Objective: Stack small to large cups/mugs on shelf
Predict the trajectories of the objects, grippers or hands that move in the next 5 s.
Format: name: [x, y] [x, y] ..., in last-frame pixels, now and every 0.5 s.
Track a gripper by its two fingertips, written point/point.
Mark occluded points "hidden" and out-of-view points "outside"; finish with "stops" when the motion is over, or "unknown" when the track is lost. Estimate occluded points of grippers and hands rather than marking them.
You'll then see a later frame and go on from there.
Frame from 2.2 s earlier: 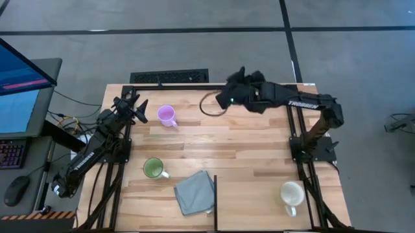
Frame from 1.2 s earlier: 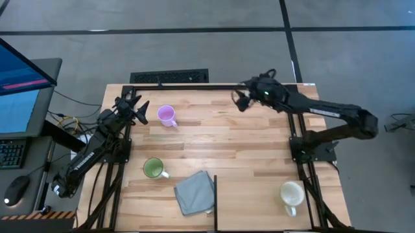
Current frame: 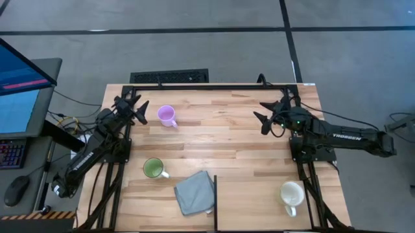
robot's left gripper: [141, 95]/[148, 100] [147, 103]/[150, 111] [141, 116]/[138, 127] [141, 123]/[135, 134] [140, 131]/[133, 141] [144, 134]/[139, 142] [139, 129]/[140, 134] [138, 130]/[141, 134] [148, 130]/[150, 135] [153, 145]/[156, 152] [146, 151]/[151, 160]

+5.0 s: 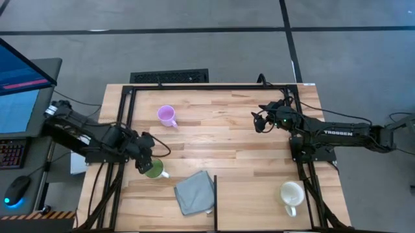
green mug with white handle: [154, 168] [154, 168] [154, 168] [154, 168] [154, 168] [155, 167] [155, 167] [155, 169] [162, 160] [172, 147] [188, 142]
robot's left gripper: [146, 151]/[151, 160] [143, 155]/[149, 164] [144, 157]/[149, 166] [143, 157]/[149, 166] [143, 159]/[150, 167] [144, 162]/[152, 168] [147, 164]/[149, 166] [150, 162]/[150, 162] [154, 150]/[154, 150] [168, 138]/[168, 138] [185, 130]/[185, 130]

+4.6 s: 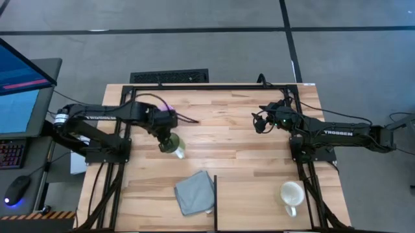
green mug with white handle: [174, 145] [191, 142] [206, 144] [212, 148] [218, 153] [224, 158] [228, 161] stops
robot's left gripper: [170, 135]/[170, 135] [190, 130]/[190, 130] [206, 132]/[206, 132] [216, 138]/[216, 139] [219, 141]/[219, 141] [225, 146]/[225, 146] [228, 149]/[228, 149] [227, 148]/[227, 149] [226, 150]/[226, 151] stops

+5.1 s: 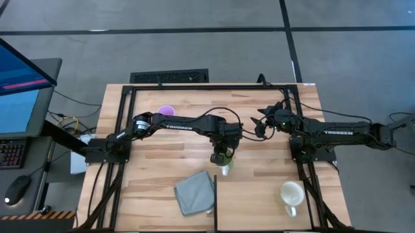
robot's left gripper: [225, 148]/[225, 150] [224, 148]/[224, 149] [223, 148]/[223, 149] [223, 148]/[223, 149] [224, 147]/[223, 148] [224, 146]/[224, 149] [224, 143]/[223, 152] [223, 144]/[222, 153] [217, 131]/[216, 141] [202, 106]/[201, 118] [172, 110]/[174, 121]

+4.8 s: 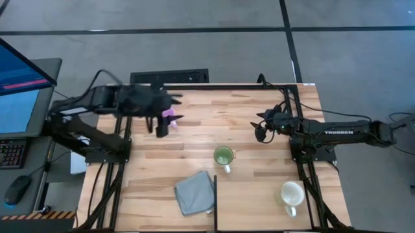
robot's left gripper: [181, 102]/[183, 114] [167, 121]/[168, 131] [163, 128]/[163, 138] [160, 127]/[161, 136] [158, 122]/[160, 131] [158, 126]/[160, 135] stops
robot's right gripper: [250, 123]/[256, 114] [249, 122]/[255, 114] [248, 122]/[255, 114] [248, 122]/[255, 114] [247, 127]/[251, 117] [242, 135]/[243, 123] [227, 148]/[226, 136] [223, 150]/[221, 137] [224, 153]/[221, 141] [223, 153]/[219, 141] [222, 153]/[217, 142]

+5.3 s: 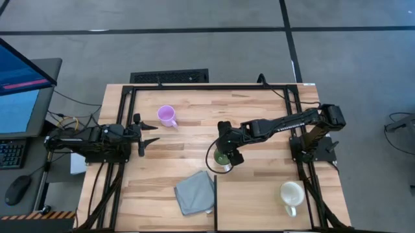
green mug with white handle: [224, 157] [224, 157] [224, 157] [224, 157] [225, 157] [227, 156] [232, 159] [240, 165] [247, 177] [256, 187] [262, 192]
robot's right gripper: [222, 153]/[218, 141] [221, 155]/[217, 144] [221, 153]/[218, 145] [220, 150]/[219, 148] [220, 149]/[220, 149] [223, 148]/[223, 147] [227, 147]/[227, 147] [236, 153]/[236, 152] [247, 166]/[247, 165] [257, 177]/[258, 176] [263, 180]/[263, 179]

